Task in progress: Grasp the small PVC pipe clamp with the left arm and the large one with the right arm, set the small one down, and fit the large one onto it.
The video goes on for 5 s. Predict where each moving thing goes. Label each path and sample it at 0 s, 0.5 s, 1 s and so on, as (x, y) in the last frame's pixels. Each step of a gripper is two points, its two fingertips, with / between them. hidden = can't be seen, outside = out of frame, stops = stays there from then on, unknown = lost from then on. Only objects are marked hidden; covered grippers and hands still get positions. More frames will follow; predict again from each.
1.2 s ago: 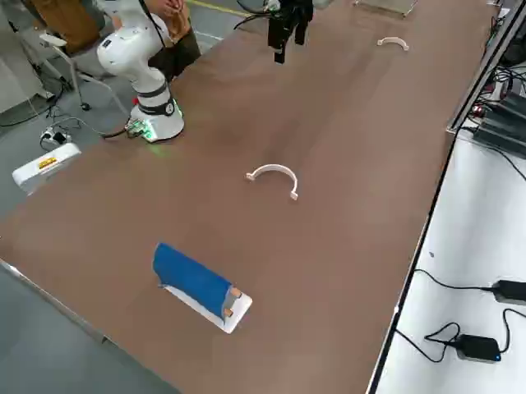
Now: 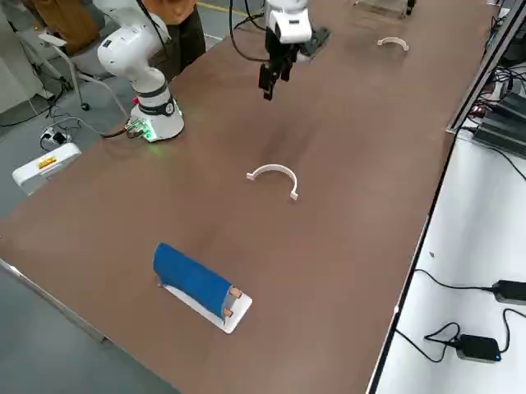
large white pipe clamp: (272, 181) (272, 181) (272, 181) (272, 181) (272, 181) (273, 180) (274, 179) (287, 154) (308, 113) (330, 72) (335, 83)
small white pipe clamp: (393, 43) (393, 43) (393, 43) (388, 46) (374, 51) (357, 66) (336, 89) (328, 99) stops
left gripper: (268, 99)/(285, 80) (272, 128)/(284, 114) (276, 156)/(282, 147) (278, 174)/(281, 167) (280, 174)/(282, 169) (282, 173)/(284, 168) (284, 170)/(287, 165) (298, 145)/(300, 140) (319, 104)/(321, 100) (339, 64)/(342, 60) (342, 76)/(344, 71)
right gripper: (408, 15)/(413, 6) (403, 26)/(407, 18) (398, 36)/(401, 31) (390, 44)/(391, 40) (376, 49)/(378, 45) (359, 65)/(360, 60) (339, 88)/(341, 83) (348, 76)/(351, 71) (377, 42)/(380, 37) (406, 7)/(410, 2) outside

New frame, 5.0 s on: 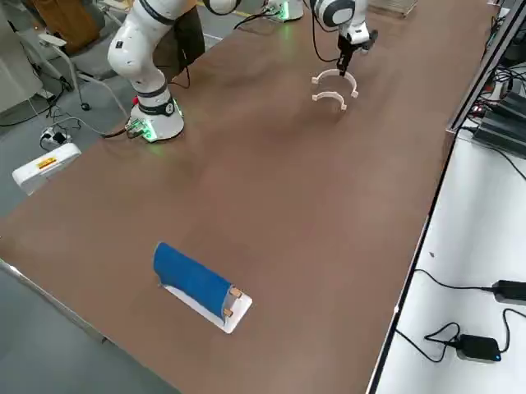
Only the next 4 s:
large white pipe clamp: (335, 83) (335, 88) (334, 92) (334, 96) stops
left gripper: (342, 76)/(344, 71) (341, 81)/(343, 76) (341, 86)/(342, 82) (341, 88)/(344, 83) (343, 88)/(349, 79) (339, 81)/(352, 69) (331, 70)/(353, 55) (302, 68)/(327, 51) (267, 70)/(293, 49)

